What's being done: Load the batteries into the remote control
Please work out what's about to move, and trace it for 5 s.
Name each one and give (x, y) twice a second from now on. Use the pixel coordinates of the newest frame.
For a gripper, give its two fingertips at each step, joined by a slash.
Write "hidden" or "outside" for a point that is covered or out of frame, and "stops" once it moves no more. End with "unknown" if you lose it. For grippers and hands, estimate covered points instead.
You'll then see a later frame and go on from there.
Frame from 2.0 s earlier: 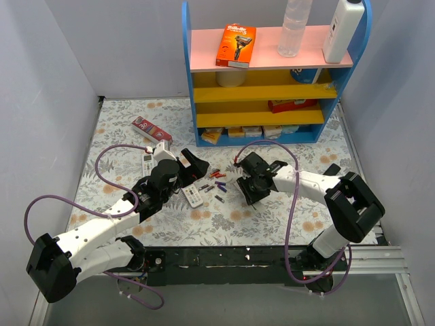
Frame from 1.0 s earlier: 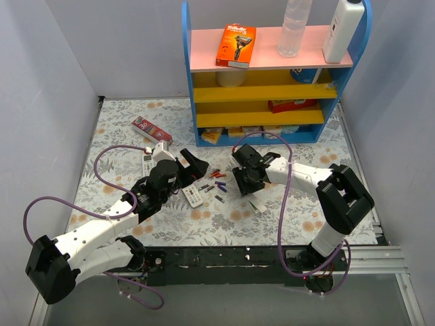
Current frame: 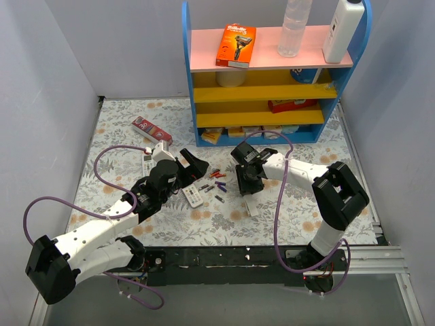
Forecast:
white remote with green battery compartment: (247, 199) (245, 198) (244, 198) (246, 200) (249, 202) (249, 202) (249, 203) (248, 202) (246, 202) (240, 203) (236, 205)
robot's right gripper: (243, 194)/(251, 193) (241, 195)/(251, 194) (243, 195)/(249, 194) (244, 199)/(249, 195) (243, 202)/(251, 196) (246, 198)/(248, 197) (236, 198)/(248, 189) (236, 199)/(247, 189) (237, 193)/(243, 189) stops

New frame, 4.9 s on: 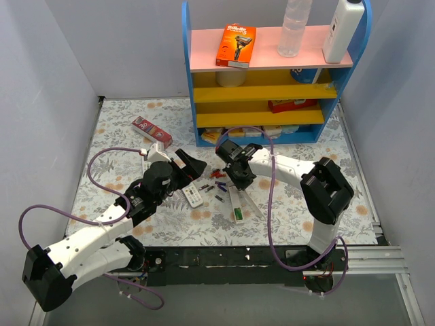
long white battery cover: (250, 202) (251, 192) hidden hidden hidden hidden hidden hidden (237, 181) (238, 181) (238, 186)
robot's left gripper: (188, 173)/(205, 162) (206, 179)/(222, 170) (232, 178)/(248, 180) (238, 180)/(256, 186) (237, 183)/(247, 187) (240, 187)/(242, 187) (234, 182)/(236, 183) (230, 182)/(231, 182) (234, 183)/(234, 183) (234, 183)/(235, 183) (231, 182)/(235, 183)
robot's right gripper: (243, 188)/(243, 188) (246, 174)/(246, 174) (249, 166)/(249, 166) (248, 162)/(248, 162) (251, 161)/(251, 161) (249, 160)/(254, 162) (254, 158)/(263, 162) (249, 171)/(256, 169) (253, 171)/(256, 166) (253, 170)/(253, 167) (253, 170)/(253, 170)

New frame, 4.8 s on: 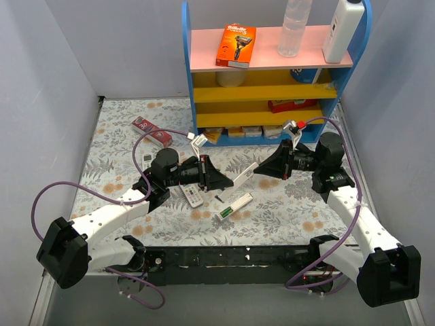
long white battery cover: (239, 181) (237, 195) (234, 205) (234, 205) stops
robot's left gripper: (233, 183)/(234, 183) (220, 176)/(232, 179) (210, 177)/(228, 182) (222, 192)/(239, 205) (230, 198)/(240, 209) (232, 201)/(238, 208) (233, 203)/(238, 209) (234, 202)/(239, 207) (233, 203)/(238, 209) (231, 205)/(236, 210) (229, 205)/(235, 210)
robot's right gripper: (254, 168)/(254, 168) (254, 172)/(254, 172) (249, 196)/(249, 196) (248, 195)/(248, 195) (249, 194)/(249, 194) (249, 194)/(249, 194) (249, 195)/(249, 195) (254, 190)/(260, 191) (262, 190)/(267, 192) (261, 192)/(266, 194) (258, 193)/(263, 195)

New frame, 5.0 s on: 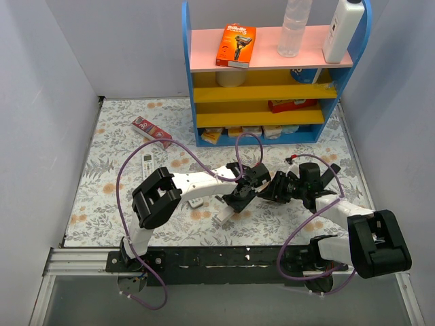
robot's left gripper: (229, 205)/(235, 210) (229, 205)/(234, 209) (227, 204)/(234, 210) (225, 205)/(234, 212) (226, 205)/(234, 211) (227, 205)/(235, 210) (228, 203)/(239, 210) (218, 193)/(231, 197) (218, 199)/(227, 199) (221, 199)/(228, 200) (223, 201)/(230, 201)
robot's right gripper: (258, 194)/(263, 195) (257, 193)/(261, 195) (255, 196)/(258, 198) (254, 195)/(257, 197) (253, 195)/(257, 197) (252, 196)/(256, 198) (249, 199)/(252, 201) (251, 199)/(254, 200) (244, 204)/(248, 205) (242, 205)/(245, 206) (240, 207)/(242, 208)

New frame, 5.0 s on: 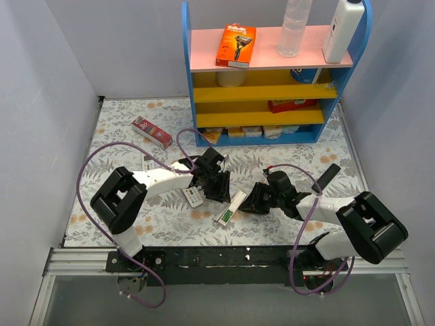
white remote with green battery compartment: (232, 208) (231, 208) (229, 207) (230, 206) (235, 207) (235, 207) (233, 207) (227, 199) (226, 200) (231, 201) (240, 204)
long white battery cover: (228, 206) (226, 206) (224, 206) (221, 206) stops
robot's left gripper: (223, 201)/(229, 201) (225, 203)/(230, 203) (221, 204)/(225, 204) (221, 204)/(225, 204) (234, 203)/(242, 203) (202, 191)/(223, 183) (192, 182)/(214, 176) (185, 177)/(206, 174) stops
robot's right gripper: (239, 207)/(242, 208) (237, 207)/(239, 208) (237, 208)/(239, 209) (236, 206)/(238, 207) (243, 197)/(250, 199) (238, 197)/(249, 198) (231, 197)/(239, 197) (242, 202)/(242, 202) (227, 186)/(241, 186) (229, 193)/(233, 193) (238, 195)/(241, 195)

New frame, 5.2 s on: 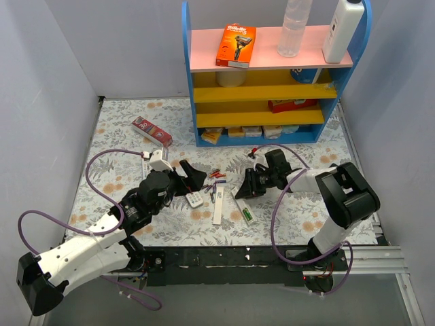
white remote with green battery compartment: (243, 205) (247, 202) (249, 200) stops
long white battery cover: (218, 206) (218, 206) (218, 206) (219, 206) (219, 206) (237, 222) (238, 223) (237, 224) (235, 227) (215, 245) (204, 253)
robot's left gripper: (184, 177)/(205, 172) (186, 176)/(206, 172) (181, 178)/(201, 172) (158, 173)/(178, 164) (152, 171)/(174, 163) (152, 164)/(176, 158) (152, 165)/(176, 159) (154, 165)/(178, 160) (152, 164)/(177, 159) (150, 164)/(175, 158) (141, 165)/(165, 157)
robot's right gripper: (236, 196)/(239, 196) (240, 185)/(247, 182) (235, 181)/(248, 177) (215, 206)/(228, 202) (216, 212)/(224, 209) (234, 228)/(244, 223) (233, 218)/(244, 213) (233, 218)/(239, 215) (234, 219)/(238, 216) (234, 206)/(239, 202) (218, 234)/(221, 224)

